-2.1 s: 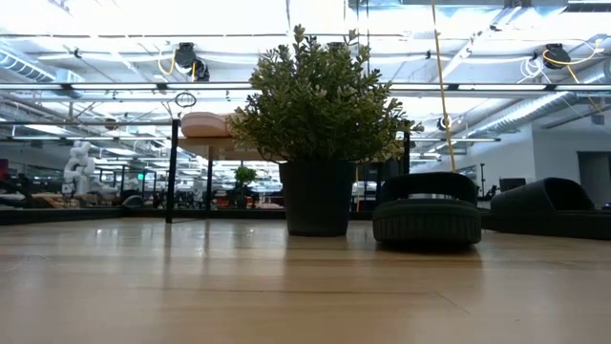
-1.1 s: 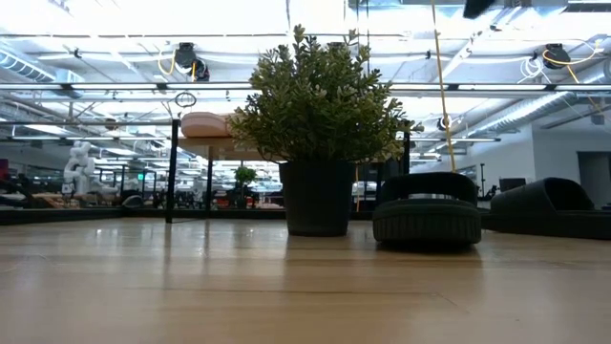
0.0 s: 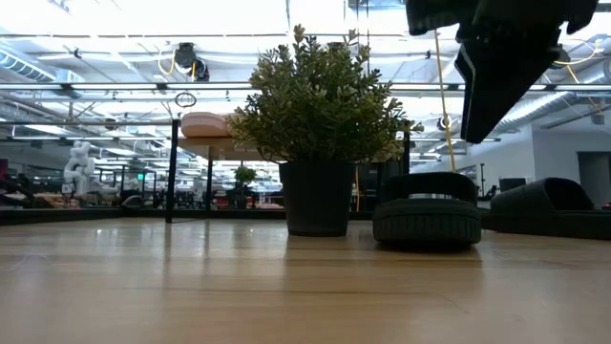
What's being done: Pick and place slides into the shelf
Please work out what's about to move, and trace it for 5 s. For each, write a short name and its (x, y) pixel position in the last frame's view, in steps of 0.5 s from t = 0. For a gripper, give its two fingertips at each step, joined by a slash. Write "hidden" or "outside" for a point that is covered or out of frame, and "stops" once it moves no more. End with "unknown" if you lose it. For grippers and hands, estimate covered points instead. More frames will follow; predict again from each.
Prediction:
black slide sandal: (427, 211) (427, 211) (428, 211) (429, 210) (436, 208) (448, 206) (489, 152) (501, 97) (442, 90) (383, 83) (344, 83)
robot's right gripper: (476, 134)/(471, 132) (467, 158)/(466, 150) (457, 161)/(456, 154) (459, 186)/(460, 175) (461, 195)/(463, 183) (446, 201)/(447, 198) (494, 174)/(494, 174) (527, 47)/(527, 47) outside (341, 29)/(341, 29) (346, 88)/(346, 88)

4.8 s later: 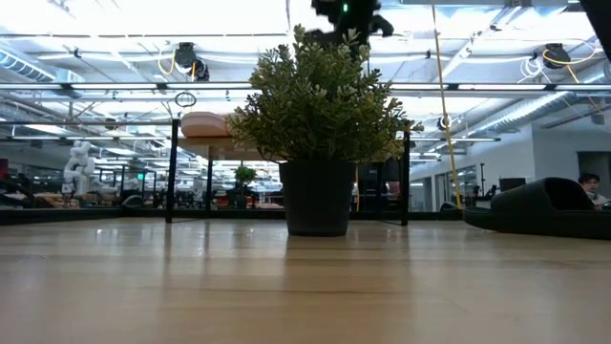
black slide sandal: (347, 78) (339, 91) (328, 105) hidden hidden hidden hidden hidden hidden hidden hidden
wooden shelf with black legs: (288, 164) (288, 164) (288, 164) (281, 164) (277, 164) stops
robot's right gripper: (340, 69)/(340, 69) (342, 96)/(342, 96) (335, 119)/(335, 119) (328, 120)/(328, 120) (319, 126)/(320, 126) (316, 131)/(322, 129) (315, 128)/(327, 124) (316, 92)/(329, 92) (424, 11)/(422, 19) (564, 87)/(548, 88) (589, 154)/(569, 150)

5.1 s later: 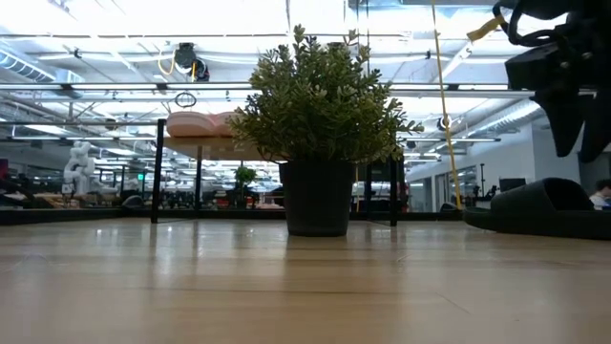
black slide sandal: (546, 211) (546, 211) (546, 211) (546, 211) (545, 211) (541, 212) (540, 209) (524, 117) (414, 34) (368, 74) (353, 88)
robot's right gripper: (585, 155)/(566, 150) (576, 173)/(556, 167) (574, 184)/(556, 176) (568, 183)/(551, 176) (566, 192)/(549, 184) (536, 193)/(526, 184) (526, 197)/(525, 196) (515, 108)/(515, 108) (412, 23)/(412, 23) (369, 66)/(369, 66) (356, 78)/(356, 78)

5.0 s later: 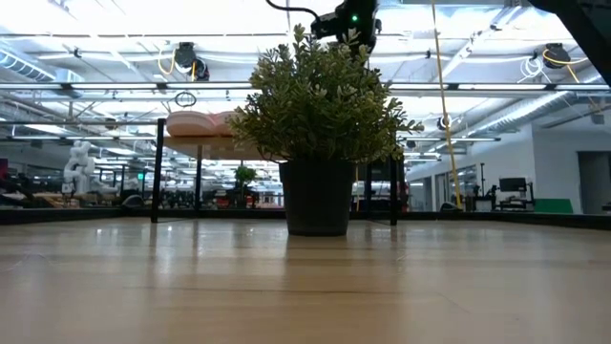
black slide sandal: (353, 88) (355, 98) (357, 108) (359, 117) (359, 117) (361, 118) hidden hidden hidden hidden hidden
robot's right gripper: (356, 78)/(356, 78) (358, 91)/(358, 91) (363, 113)/(363, 113) (361, 110)/(361, 110) (364, 111)/(364, 111) (364, 117)/(364, 117) (356, 123)/(357, 121) (354, 126)/(356, 120) (352, 115)/(355, 108) (356, 45)/(361, 41) outside

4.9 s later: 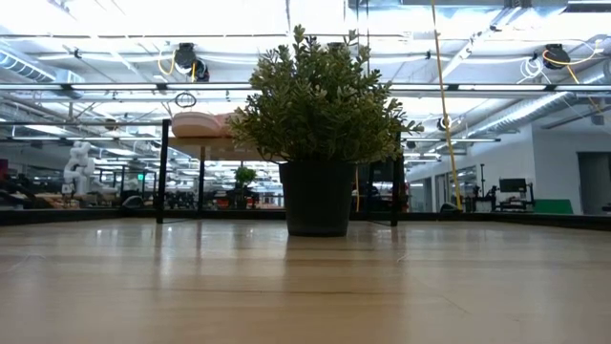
robot's left gripper: outside outside outside outside (71, 23)/(53, 10) (94, 55)/(78, 46) (117, 71)/(105, 63) stops
robot's right gripper: outside outside outside/(465, 9) (506, 9)/(491, 31) (502, 59)/(489, 78) (499, 63)/(485, 80) (487, 79)/(475, 94) (483, 82)/(472, 96) stops

